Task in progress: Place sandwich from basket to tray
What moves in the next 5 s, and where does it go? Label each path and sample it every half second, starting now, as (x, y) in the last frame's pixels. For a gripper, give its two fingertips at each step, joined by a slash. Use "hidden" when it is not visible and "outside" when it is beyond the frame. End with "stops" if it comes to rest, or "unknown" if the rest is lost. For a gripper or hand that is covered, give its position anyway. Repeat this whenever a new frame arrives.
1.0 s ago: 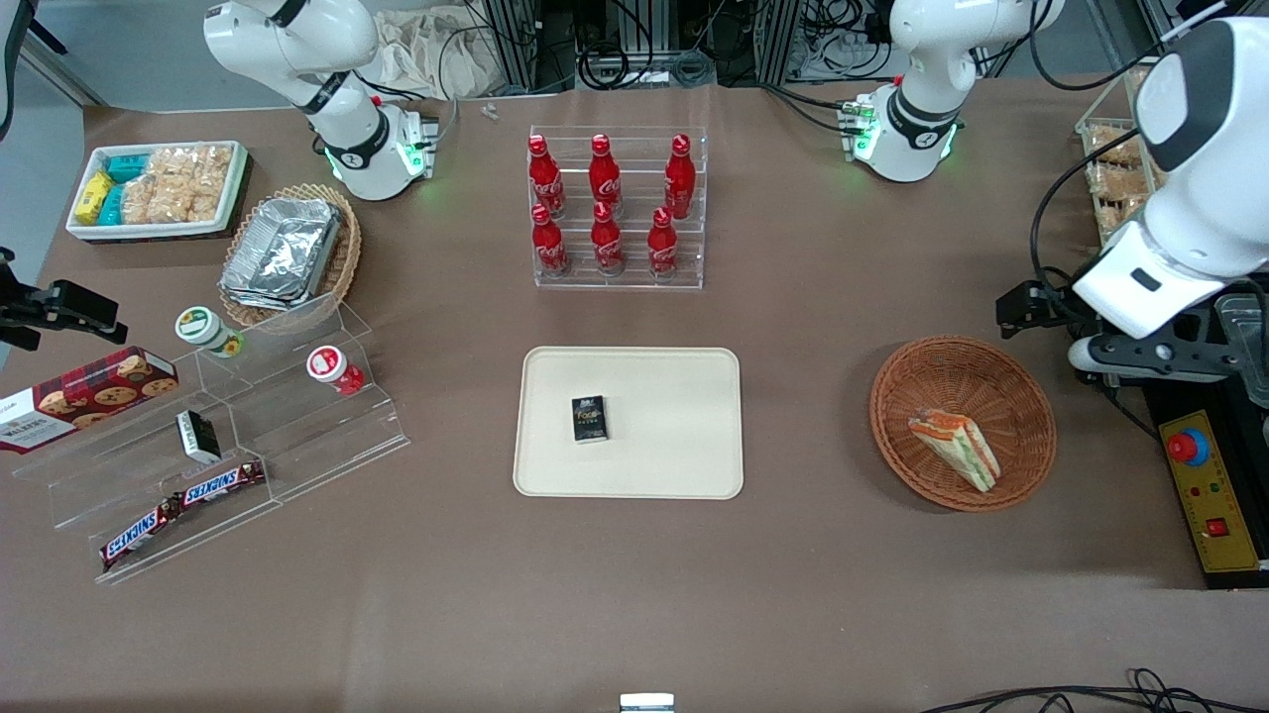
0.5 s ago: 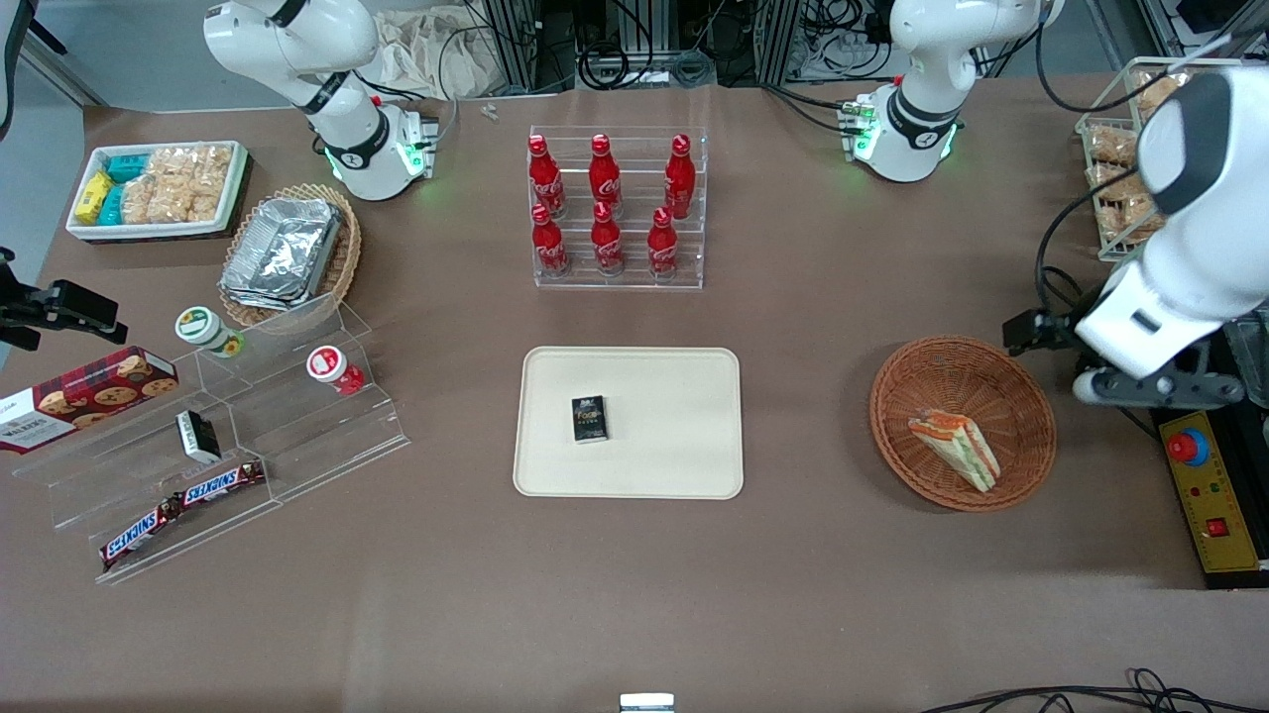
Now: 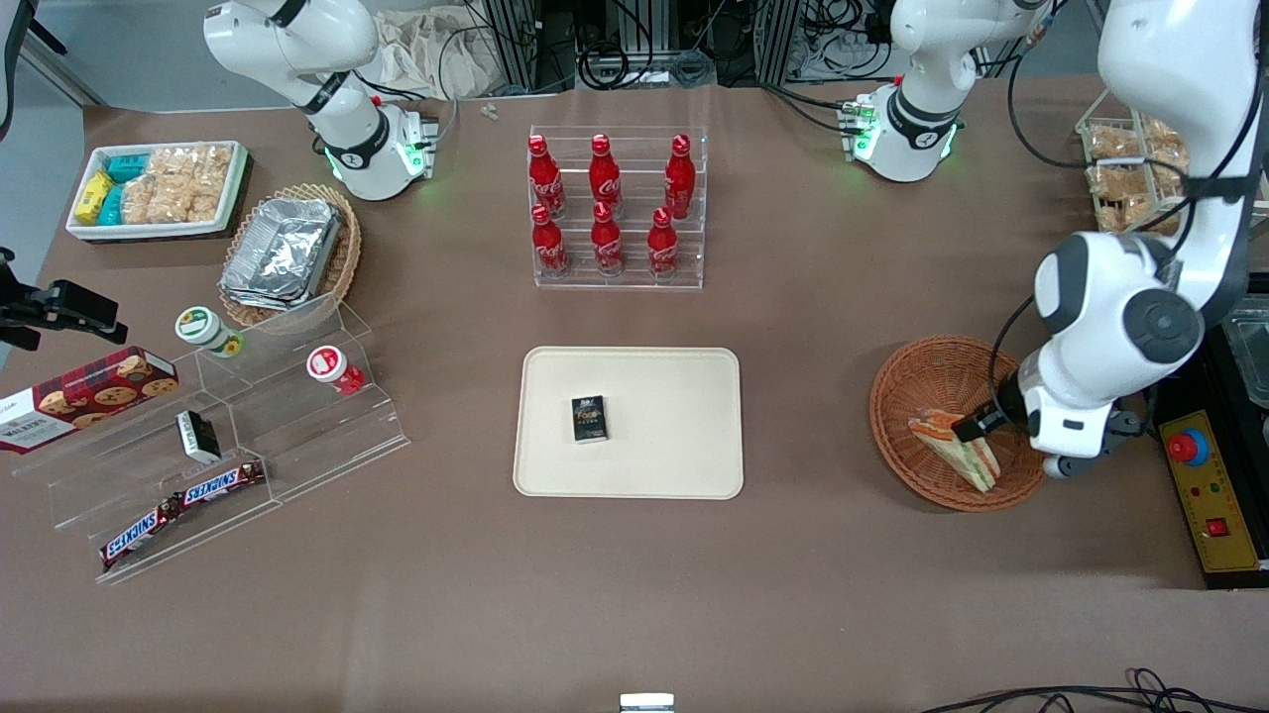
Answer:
wrapped triangular sandwich: (958, 448) (958, 448) (958, 448) (958, 448) (958, 445) (974, 433) hidden hidden hidden hidden (702, 446)
gripper: (967, 439)/(1011, 408) (955, 452)/(991, 414) (982, 452)/(1020, 409) (959, 461)/(994, 420) (953, 452)/(983, 417) (965, 439)/(978, 425) (962, 405)/(974, 398) (758, 390)/(770, 388) (698, 425)/(708, 425) (692, 435)/(714, 435) (739, 412)/(803, 405)

